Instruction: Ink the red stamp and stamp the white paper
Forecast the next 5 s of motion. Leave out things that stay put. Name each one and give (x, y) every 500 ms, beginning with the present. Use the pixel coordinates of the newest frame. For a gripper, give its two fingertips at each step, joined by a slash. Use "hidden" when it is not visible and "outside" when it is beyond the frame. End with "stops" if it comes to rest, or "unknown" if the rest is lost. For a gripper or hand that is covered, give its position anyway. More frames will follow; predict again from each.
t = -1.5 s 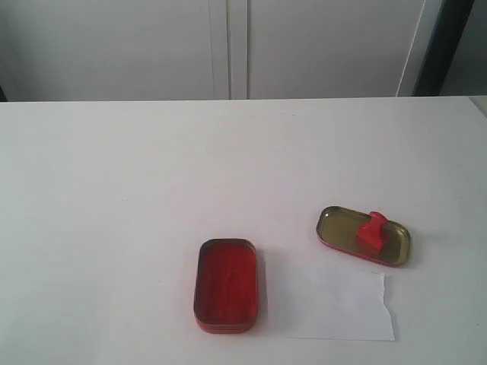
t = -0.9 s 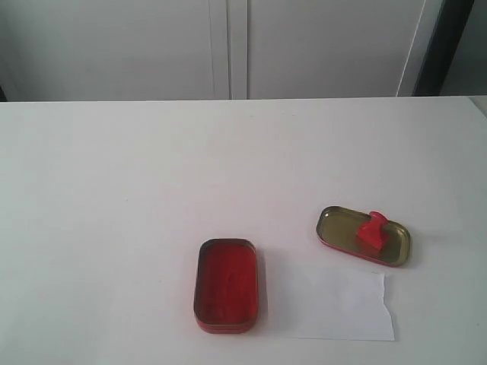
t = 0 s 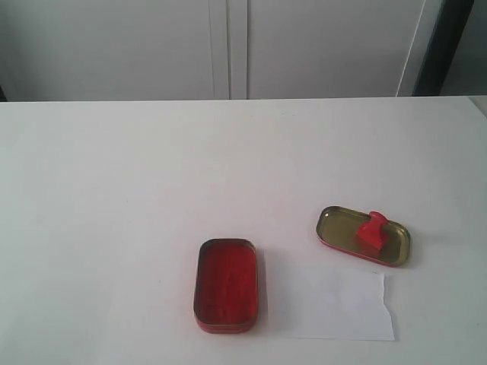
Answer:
robot's right gripper: outside outside outside outside (479, 151)/(479, 151) (444, 167)/(445, 167) (414, 191)/(414, 191) (384, 207)/(387, 205) (372, 215)/(388, 203) (366, 234)/(381, 222) (366, 236)/(378, 226)

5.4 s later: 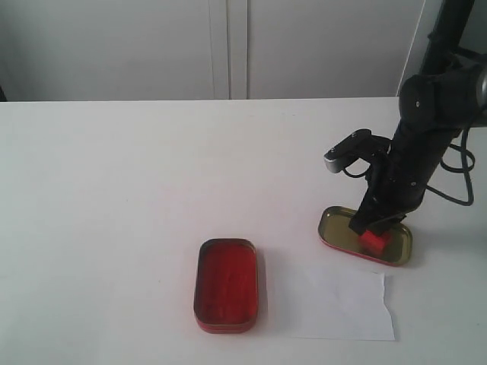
red stamp: (377, 234) (350, 232) (323, 230) (297, 228) (252, 261) (222, 271) (224, 252) (229, 261) stops
robot's right gripper: (374, 233)/(378, 228) (376, 222)/(381, 218) (370, 213)/(376, 209) (291, 229)/(297, 224) (232, 276)/(238, 270) (222, 272)/(228, 265) (221, 252)/(228, 246) (227, 261)/(233, 256) stops

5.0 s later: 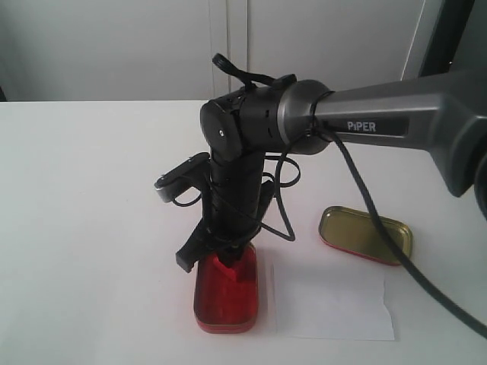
red stamp: (229, 262) (228, 258) (229, 258) (228, 258) (258, 248) (291, 238) (327, 263) (350, 296) (341, 300) stops
robot's right gripper: (226, 264)/(232, 258) (225, 258)/(231, 253) (226, 258)/(232, 253) (226, 258)/(232, 252) (229, 239)/(236, 234) (284, 237)/(290, 232) (331, 256)/(338, 251) (344, 296)/(351, 291) (333, 297)/(340, 292) (331, 294)/(338, 290) (332, 306)/(339, 301)

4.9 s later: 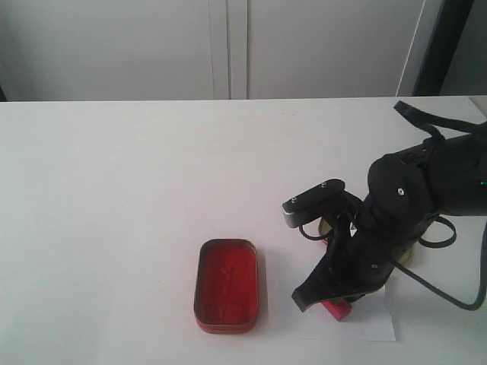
red stamp: (339, 302) (338, 301) (337, 301) (337, 301) (338, 302) (340, 300) (344, 297) (332, 263) (315, 223) (310, 199) (303, 186)
robot's right gripper: (331, 304)/(339, 300) (334, 310)/(341, 305) (334, 310)/(341, 306) (334, 311)/(341, 306) (333, 306)/(340, 302) (333, 299)/(340, 295) (335, 291)/(343, 286) (328, 275)/(336, 271) (306, 214)/(314, 210) (306, 197)/(314, 195) (301, 176)/(309, 176)

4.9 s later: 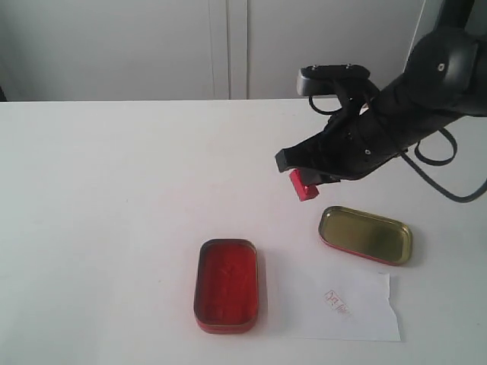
red stamp: (308, 183) (281, 197) (276, 209) (276, 221) (279, 223) (284, 224) stops
robot's right gripper: (302, 181)/(310, 180) (273, 188)/(280, 190) (261, 215)/(267, 218) (261, 213)/(277, 219) (265, 206)/(287, 215) (280, 184)/(296, 189) (294, 191)/(295, 191) (329, 195)/(329, 195) (398, 214)/(398, 214) (440, 205)/(440, 205) outside

